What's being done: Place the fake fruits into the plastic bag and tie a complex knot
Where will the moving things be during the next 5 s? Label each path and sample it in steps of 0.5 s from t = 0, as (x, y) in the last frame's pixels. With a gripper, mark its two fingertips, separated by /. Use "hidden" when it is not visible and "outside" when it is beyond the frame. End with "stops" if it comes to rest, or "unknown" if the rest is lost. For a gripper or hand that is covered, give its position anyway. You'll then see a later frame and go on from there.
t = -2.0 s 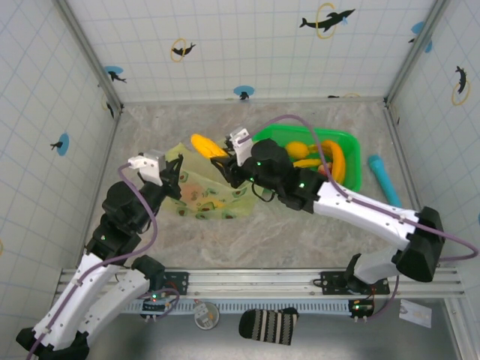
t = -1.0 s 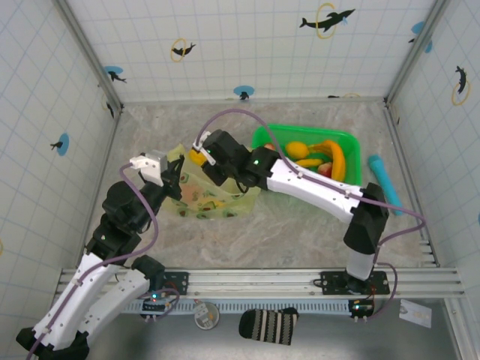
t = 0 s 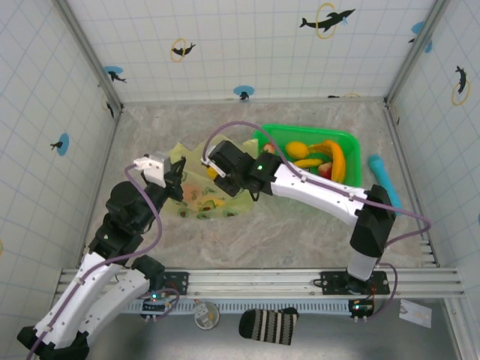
yellow oblong mango: (216, 176) (229, 187) (229, 187) (229, 187) (229, 187) (229, 187) (229, 187) (229, 187) hidden (229, 187) (229, 187)
dark green avocado: hidden hidden hidden (270, 163) (270, 163) (269, 161) (282, 150) (297, 136) (225, 159) hidden (211, 182)
robot's right gripper: (221, 181)/(229, 169) (215, 175)/(228, 159) (235, 152)/(250, 141) (278, 146)/(292, 148) (266, 162)/(284, 164) (263, 165)/(278, 166) (272, 150)/(286, 152) (284, 136)/(298, 134) (205, 169)/(220, 155) (214, 161)/(228, 152) (212, 170)/(230, 158)

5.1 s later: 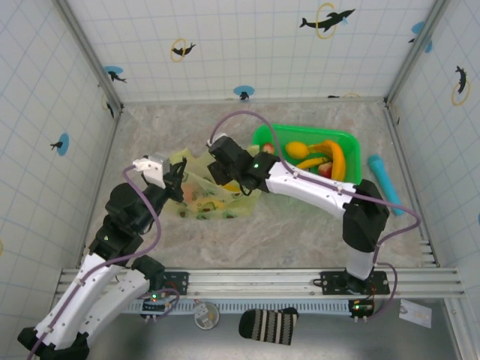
round red fruit: hidden (270, 177) (270, 177) (270, 177) (270, 177) (270, 175) (269, 172) (269, 171) (268, 166) (279, 146) (252, 154)
robot's right gripper: (213, 168)/(231, 157) (226, 149)/(241, 140) (281, 132)/(293, 131) (276, 155)/(290, 159) (262, 179)/(278, 180) (263, 180)/(278, 180) (267, 162)/(283, 161) (263, 176)/(280, 175) (261, 173)/(275, 171) (270, 163)/(283, 161) (248, 154)/(262, 144)

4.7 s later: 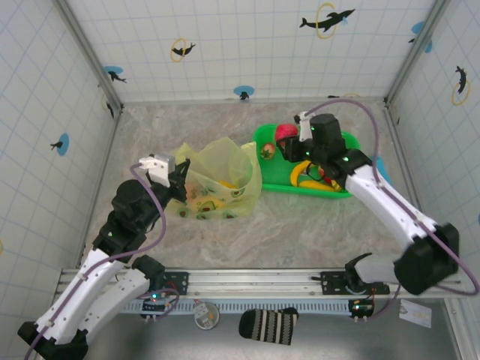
round red fruit: (287, 135) (229, 167) (230, 180) (232, 193) (231, 197) stops
red strawberry: (268, 151) (268, 151) (268, 151) (268, 151) (268, 151) (268, 151) (268, 151) (268, 151) hidden hidden (213, 153)
robot's left gripper: (188, 161)/(189, 161) (190, 161)/(190, 161) (186, 161)/(186, 161) (185, 161)/(186, 161) (187, 160)/(187, 161) (188, 160)/(188, 160) (192, 165)/(192, 165) (194, 169)/(194, 169) stops
robot's right gripper: (277, 144)/(291, 142) (225, 181)/(238, 165) (216, 171)/(229, 162) (209, 175)/(228, 164) (215, 153)/(232, 143) (278, 128)/(293, 128) (271, 148)/(286, 152) (262, 146)/(278, 150) (263, 150)/(275, 154) (272, 140)/(285, 142) (226, 153)/(241, 141)

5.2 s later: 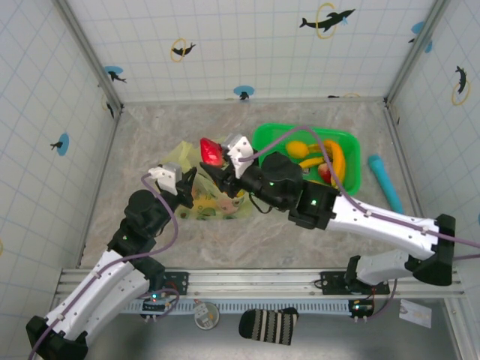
red strawberry: (213, 153) hidden hidden hidden (217, 175) stops
yellow lemon: (297, 150) (297, 150) (297, 150) (297, 150) (297, 150) hidden (297, 150) (296, 150) (288, 151) (280, 149) (280, 135)
robot's right gripper: (204, 163)/(219, 147) (218, 162)/(233, 154) (213, 172)/(231, 163) (213, 169)/(230, 160) (236, 149)/(251, 139) (280, 129)/(298, 130) (289, 140)/(311, 137) (284, 149)/(307, 144) (276, 154)/(296, 150) (268, 148)/(287, 143) (268, 151)/(284, 147)

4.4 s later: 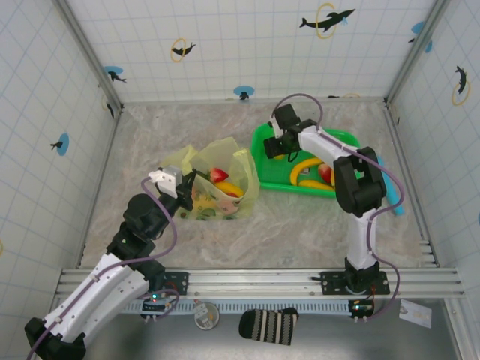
yellow lemon: (280, 151) (280, 138) (280, 124) (246, 130) (203, 152) (214, 178) (216, 184) stops
robot's right gripper: (267, 152)/(286, 147) (268, 151)/(285, 146) (270, 147)/(284, 144) (235, 116)/(251, 107) (202, 158)/(217, 147) (209, 166)/(228, 154) (211, 154)/(230, 143) (274, 129)/(296, 124) (308, 156)/(328, 162) (290, 164)/(306, 172) (291, 167)/(301, 173)

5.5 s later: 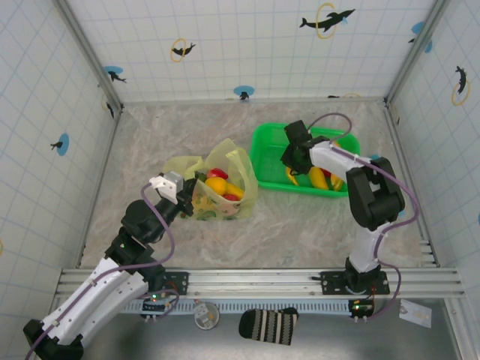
single yellow banana: (294, 163) (262, 137) (214, 135) (206, 149) (218, 164) (229, 179) (229, 180) (229, 180) (230, 180) (230, 183) (231, 185)
green plastic basket: (306, 160) (306, 160) (306, 160) (306, 160) (306, 160) (306, 160) (306, 156) (307, 152) (307, 147) (306, 133) (305, 119)
small yellow mango: (318, 178) (318, 178) hidden (318, 178) (318, 178) (318, 178) (316, 175) (315, 171) (313, 165) (313, 150) (313, 136)
orange-yellow banana bunch: (333, 160) (333, 160) (333, 160) (333, 160) (333, 160) (333, 160) (333, 157) (334, 153) (334, 148) (333, 135) (332, 122)
red-yellow apple: (326, 169) (326, 168) (325, 166) (325, 166) (325, 166) (325, 166) (325, 163) (325, 160) (325, 155) (325, 141) (325, 127)
robot's right gripper: (289, 162)/(293, 165) (269, 129)/(274, 129) (193, 165)/(198, 159) (209, 168)/(215, 164) (212, 174)/(224, 166) (208, 173)/(221, 162) (286, 135)/(298, 136) (305, 200)/(318, 203) (306, 179)/(316, 184) (291, 135)/(303, 139) (265, 149)/(276, 144)

